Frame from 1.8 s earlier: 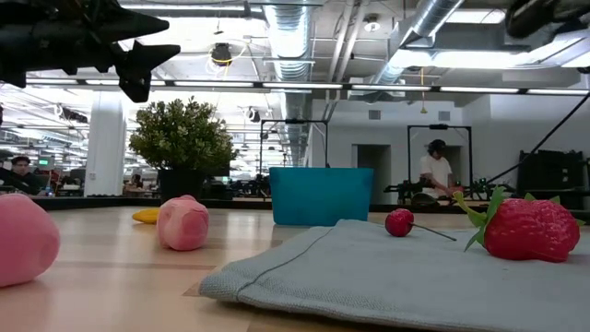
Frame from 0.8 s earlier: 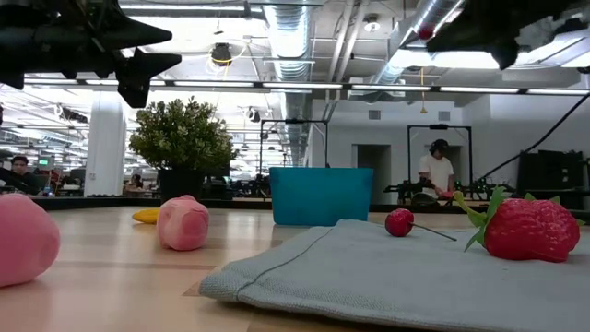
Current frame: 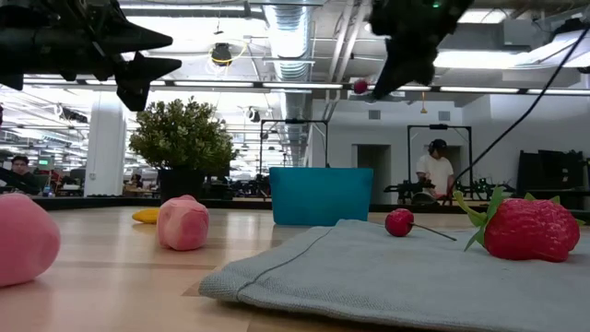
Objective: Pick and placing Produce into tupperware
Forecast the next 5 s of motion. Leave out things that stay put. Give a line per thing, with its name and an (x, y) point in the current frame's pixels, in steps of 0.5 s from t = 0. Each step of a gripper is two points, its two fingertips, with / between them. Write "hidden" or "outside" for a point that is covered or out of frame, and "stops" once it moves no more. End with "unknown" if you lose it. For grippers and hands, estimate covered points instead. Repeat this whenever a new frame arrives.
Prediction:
red cherry: (360, 87) (326, 111) (300, 152) hidden hidden hidden hidden hidden hidden hidden hidden
robot's left gripper: (181, 61)/(173, 42) (181, 65)/(173, 46) (180, 67)/(172, 48) (180, 68)/(172, 49) (180, 67)/(172, 48) (180, 67)/(172, 48) (180, 63)/(172, 42) (181, 55)/(170, 33) (224, 71)/(207, 50) (299, 73)/(280, 50) (370, 91)/(356, 69)
robot's right gripper: (374, 97)/(374, 97) (344, 120)/(344, 120) (319, 159)/(319, 159) (315, 185)/(315, 186) (312, 178)/(315, 182) (314, 60)/(315, 68) outside outside outside outside outside

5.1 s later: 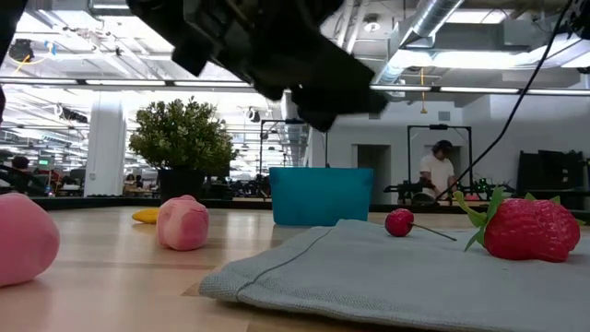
red strawberry with green stem: (518, 228) (518, 228) (518, 228) (519, 229) (520, 229) (509, 156) hidden hidden hidden hidden (206, 25)
robot's left gripper: (384, 101)/(370, 79) (431, 157)/(422, 143) (446, 177)/(439, 166) (479, 195)/(475, 185) (473, 194)/(472, 192) (480, 161)/(480, 160) (428, 9)/(428, 9) outside outside (191, 4)/(191, 4) (186, 24)/(186, 24)

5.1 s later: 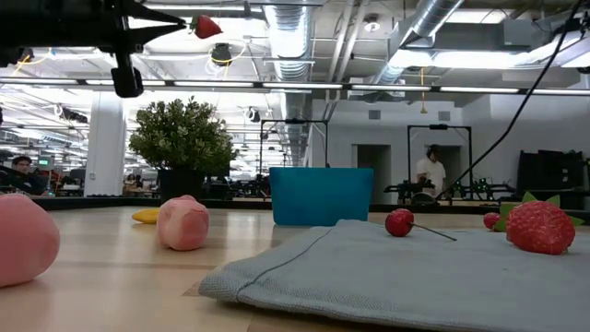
red strawberry with green stem: (206, 27) (204, 68) (217, 85) (237, 90) (258, 94) (284, 121) (312, 157) hidden hidden hidden hidden
robot's left gripper: (186, 23)/(186, 23) (184, 40)/(184, 40) (185, 81)/(185, 81) (195, 51)/(195, 51) (228, 92)/(228, 92) (280, 120)/(280, 120) (300, 142)/(300, 142) (301, 144)/(301, 143) (315, 117)/(316, 102) outside outside
robot's right gripper: outside outside outside outside outside outside outside outside/(463, 5) (449, 7)/(453, 18) (429, 35)/(432, 44) (404, 38)/(403, 46)

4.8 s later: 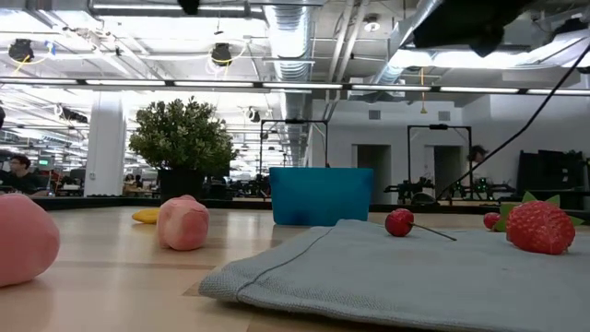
robot's right gripper: (414, 37)/(414, 46) (391, 20)/(390, 29) (388, 61)/(387, 69) (432, 170)/(424, 169) (493, 185)/(477, 184) (485, 206)/(470, 205) (491, 221)/(474, 220) (493, 227)/(477, 225) (486, 233)/(477, 232) (464, 221)/(463, 221) (412, 167)/(412, 167)

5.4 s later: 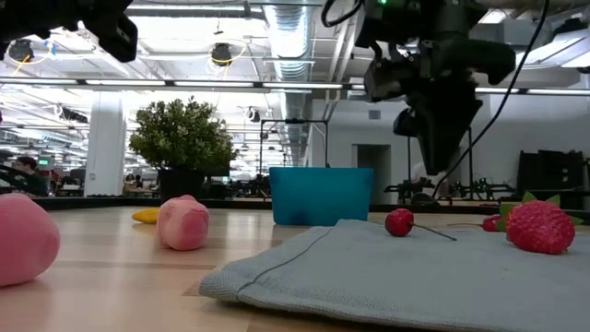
red cherry: (492, 224) (492, 224) (492, 224) (493, 224) (469, 194) (447, 168) hidden hidden hidden hidden (446, 33)
robot's left gripper: outside outside outside outside outside outside outside outside outside outside (156, 5)/outside
robot's right gripper: (440, 169)/(433, 173) (466, 186)/(455, 192) (460, 204)/(450, 209) (473, 231)/(462, 234) (467, 219)/(467, 219) (396, 80)/(396, 80) outside outside outside outside (461, 2)/(461, 2)

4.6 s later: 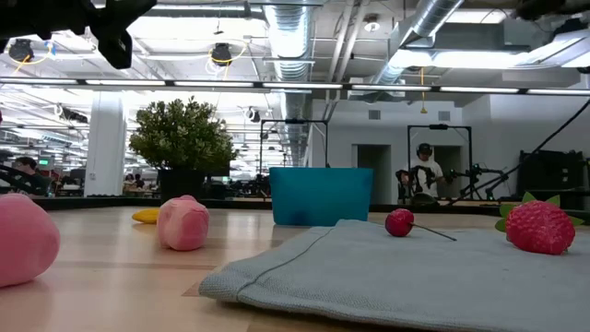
red cherry: hidden (446, 33) (388, 76) hidden hidden hidden hidden hidden hidden hidden hidden
robot's left gripper: outside (156, 6)/outside (159, 17)/(151, 2) (162, 42)/(156, 28) (160, 57)/(155, 44) (159, 63)/(155, 51) (159, 65)/(154, 53) (155, 62)/(149, 48) (100, 39)/(77, 18) (12, 100)/outside outside
robot's right gripper: outside (448, 20)/(447, 21) (386, 62)/(386, 62) (322, 110)/(322, 110) (309, 161)/(309, 161) (311, 161)/(313, 163) (273, 109)/(276, 116) (293, 3)/(293, 32) outside outside outside

